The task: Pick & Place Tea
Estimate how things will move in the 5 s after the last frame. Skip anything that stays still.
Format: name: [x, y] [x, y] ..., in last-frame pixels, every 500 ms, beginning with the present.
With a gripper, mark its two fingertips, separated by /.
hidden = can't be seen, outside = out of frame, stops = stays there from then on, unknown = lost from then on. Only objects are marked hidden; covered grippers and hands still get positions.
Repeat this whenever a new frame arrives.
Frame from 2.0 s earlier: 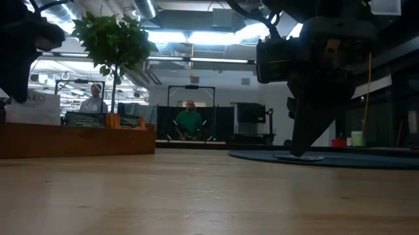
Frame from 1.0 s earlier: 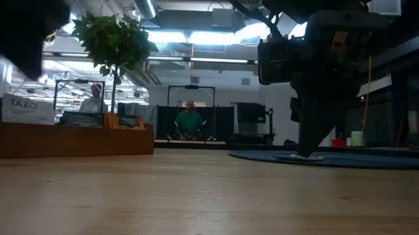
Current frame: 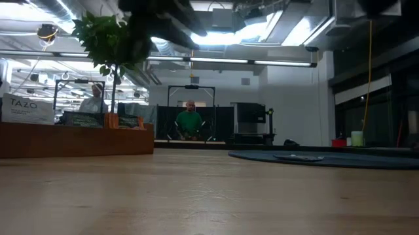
robot's left gripper: [199, 47]/[204, 37] [207, 79]/[212, 66] [201, 72]/[206, 58] [212, 81]/[217, 70] [219, 87]/[224, 78] [231, 116]/[237, 108] [232, 155]/[242, 145] [238, 171]/[259, 148] [241, 171]/[263, 146] [248, 166]/[269, 139] [247, 166]/[268, 139]
robot's right gripper: outside outside outside [357, 171]/[359, 172] [338, 105]/[339, 106] [366, 142]/[367, 143] [376, 173]/[377, 174] [347, 169]/[348, 169] [310, 158]/[311, 159] [350, 116]/[350, 116] [386, 182]/[386, 182]

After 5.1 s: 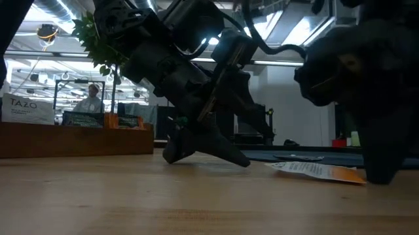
white and orange Tazo tea packet: [318, 172] [300, 167] [276, 161] [276, 157] [275, 158] [226, 149] [153, 100] [68, 70] [39, 74] [34, 93] [33, 108]
robot's left gripper: [247, 166]/[268, 139] [247, 166]/[267, 140] [249, 163]/[265, 143] [257, 155]/[258, 154] [250, 161]/[250, 161] [207, 148]/[207, 147] [137, 83]/[137, 83] [52, 55]/[52, 55] [31, 56]/[31, 56] [21, 81]/[21, 81] [16, 101]/[16, 101]
robot's right gripper: [371, 188]/[372, 188] [323, 182]/[324, 183] [305, 178]/[306, 178] [303, 177]/[304, 178] [317, 165]/[317, 165] outside [372, 169]/[371, 169] [337, 162]/[336, 162] [331, 161]/[330, 161] stops

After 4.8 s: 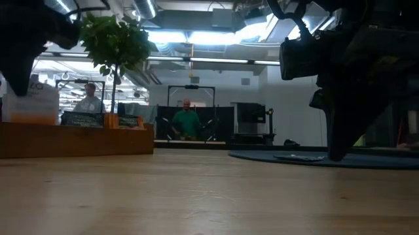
white and orange Tazo tea packet: [33, 105] [32, 112] [32, 118] stops
dark green tea packet: [299, 158] [299, 158] [299, 158] [299, 158] [299, 158] [296, 157] [291, 155] [268, 132] [245, 108] [234, 91] [237, 90]
robot's left gripper: [20, 94]/[20, 94] [14, 101]/[14, 101] [41, 71]/[47, 67] [116, 18]/[122, 8] [174, 36]/[179, 25] [188, 42]/[192, 31] [189, 43]/[193, 33] [188, 43]/[191, 33] [179, 49]/[183, 38] [184, 62]/[189, 51] [162, 30]/[166, 16]
robot's right gripper: [331, 161]/[330, 161] [330, 161]/[330, 161] [321, 156]/[321, 156] [283, 116]/[284, 116] [297, 127]/[309, 132] [293, 158]/[308, 156] [290, 165]/[300, 164] [277, 151]/[282, 153] [243, 104]/[240, 110] [237, 93]/[236, 94] [240, 92]/[240, 94]

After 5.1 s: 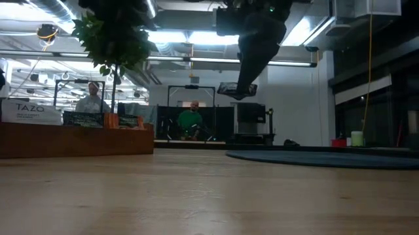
dark green tea packet: [237, 91] [219, 61] [204, 50] [197, 45] [197, 48] [191, 56] [170, 60] [144, 63] [124, 71] [113, 89] [98, 97]
robot's left gripper: [151, 42]/[155, 30] [176, 52]/[181, 40] [182, 53]/[189, 35] [193, 55]/[200, 34] [195, 48]/[197, 42] [194, 48]/[194, 48] [171, 50]/[171, 50] [143, 50]/[143, 49] [118, 55]/[118, 54] [114, 80]/[114, 80] [97, 84]/[97, 84]
robot's right gripper: [240, 92]/[240, 94] [218, 59]/[218, 64] [210, 53]/[210, 56] [198, 45]/[199, 47] [201, 48]/[202, 50] [206, 52]/[208, 54] [231, 57]/[234, 65] [233, 55]/[235, 64] [271, 53]/[274, 65] [270, 56]/[270, 68] [266, 60]/[267, 71]

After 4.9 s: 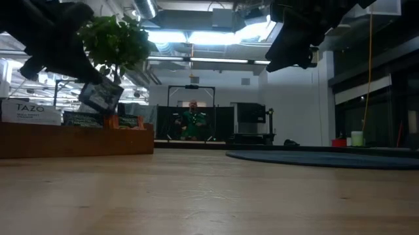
dark green tea packet: [101, 95] [89, 104] [83, 127] stops
robot's left gripper: [101, 82]/[101, 82] [90, 90]/[91, 90] [87, 98]/[90, 97] [98, 73]/[103, 69] outside outside outside outside outside outside outside
robot's right gripper: [266, 59]/[268, 70] [266, 60]/[267, 71] [262, 56]/[264, 67] [262, 56]/[263, 67] [286, 9]/[275, 32] outside outside outside/[348, 1] [355, 59]/[338, 71] [348, 85]/[336, 96] [349, 85]/[336, 96]

